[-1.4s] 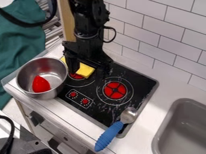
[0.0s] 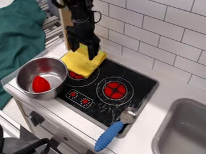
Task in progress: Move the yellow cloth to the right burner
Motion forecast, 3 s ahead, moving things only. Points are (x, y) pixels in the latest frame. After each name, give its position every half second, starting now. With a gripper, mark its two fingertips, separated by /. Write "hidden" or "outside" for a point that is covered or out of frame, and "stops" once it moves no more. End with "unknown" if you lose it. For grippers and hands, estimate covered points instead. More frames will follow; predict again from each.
yellow cloth: (83, 60) (83, 60) (83, 60) (92, 65) (108, 73) (123, 81) (132, 85)
black robot gripper: (74, 51)/(91, 60) (74, 55)/(91, 63) (73, 59)/(90, 66) (83, 64)/(100, 72) (99, 70)/(117, 79) (115, 75)/(134, 86) (124, 71)/(144, 83)

